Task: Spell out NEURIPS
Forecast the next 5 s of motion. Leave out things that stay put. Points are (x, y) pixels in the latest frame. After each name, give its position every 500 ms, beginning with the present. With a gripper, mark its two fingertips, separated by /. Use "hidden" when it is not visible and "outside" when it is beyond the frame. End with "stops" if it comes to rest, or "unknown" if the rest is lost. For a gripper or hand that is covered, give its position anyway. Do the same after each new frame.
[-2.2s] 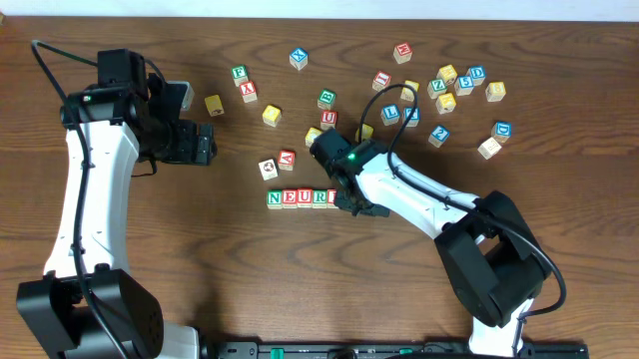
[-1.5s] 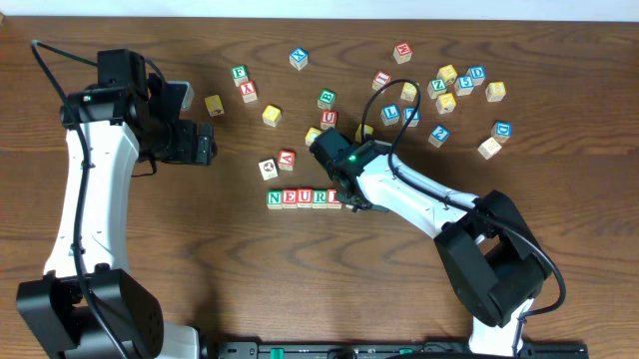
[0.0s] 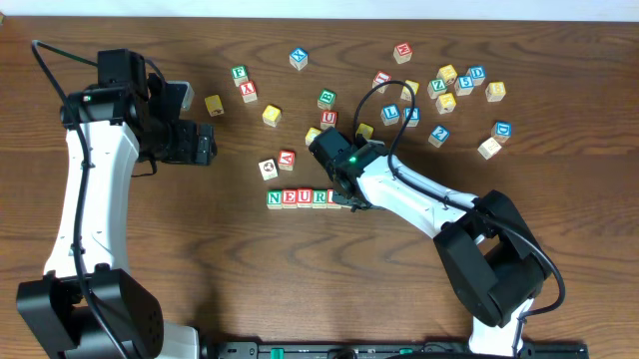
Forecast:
right gripper: (348, 209)/(349, 184) (360, 175)/(366, 152) (391, 98)/(413, 87) (430, 83)/(462, 81) (407, 87)/(434, 76) (407, 86)/(431, 70) (404, 83)/(426, 68) (398, 101)/(418, 86) stops

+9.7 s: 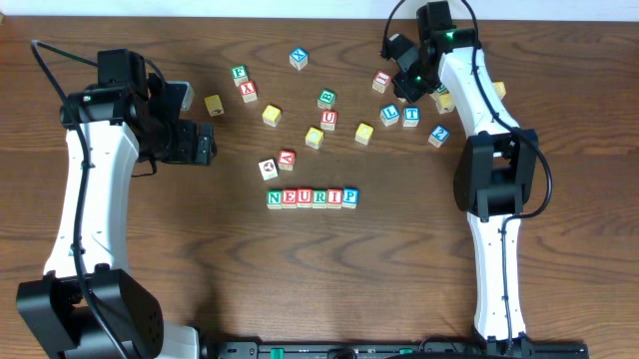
yellow S letter block: (405, 94) (412, 78) (420, 104) hidden hidden hidden hidden hidden hidden hidden hidden
right gripper: (398, 98)/(412, 88) (406, 80)/(420, 72) (411, 103)/(430, 100) (408, 139)/(422, 133) (398, 184)/(402, 170) (382, 205)/(382, 188) (373, 207)/(373, 190) stops

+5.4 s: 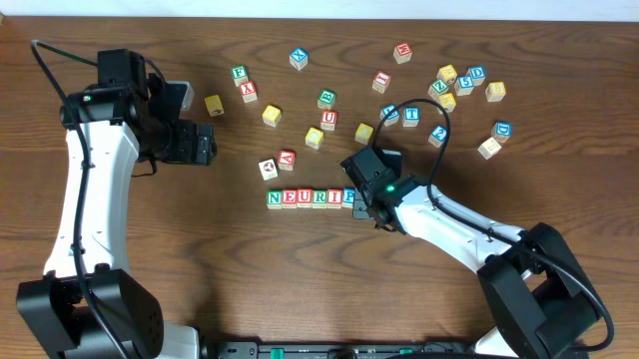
right gripper: (369, 209)/(369, 192) (369, 209)/(369, 192) (369, 209)/(369, 192) (369, 209)/(369, 192) (370, 209)/(370, 192) (372, 212)/(372, 194) (373, 214)/(373, 192) (377, 208)/(378, 184) (389, 209)/(390, 184) (385, 214)/(386, 189) (377, 213)/(378, 190)

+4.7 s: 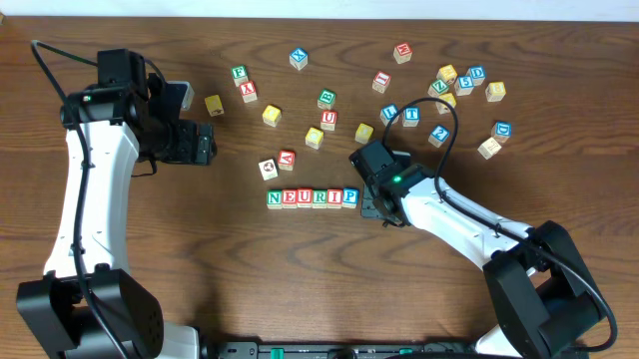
left gripper: (213, 150)/(168, 150) (213, 150)/(168, 150) (213, 150)/(168, 150) (213, 150)/(168, 150) (213, 150)/(168, 150) (213, 150)/(168, 150) (213, 150)/(168, 150) (213, 150)/(168, 150) (213, 150)/(168, 150) (211, 144)/(157, 142) (201, 167)/(121, 155)
right gripper: (377, 214)/(378, 190) (376, 212)/(377, 189) (369, 210)/(370, 190) (364, 208)/(365, 190) (364, 208)/(366, 186) (364, 207)/(366, 183) (373, 200)/(380, 179) (390, 181)/(424, 178) (396, 173)/(441, 177) stops

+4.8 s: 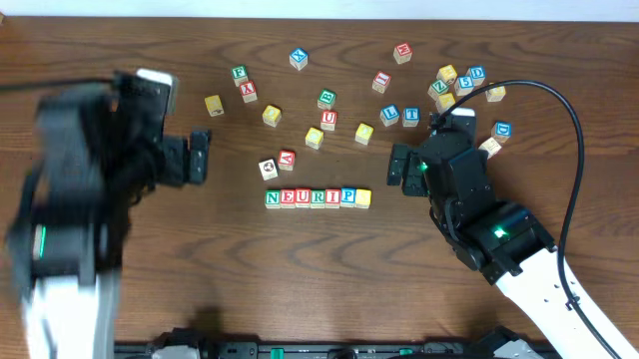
left gripper: (209, 135)/(140, 130) (191, 216)/(93, 193) (211, 204)/(128, 193) (224, 201)/(159, 193) (229, 205)/(170, 196) stops
right gripper: (396, 173)/(441, 177) (396, 173)/(441, 177) (396, 173)/(441, 177) (396, 173)/(441, 177) (396, 173)/(441, 177) (396, 173)/(441, 177) (390, 126)/(451, 130) (451, 160)/(526, 151) (457, 200)/(524, 192) (451, 207)/(511, 199) (451, 206)/(511, 199)

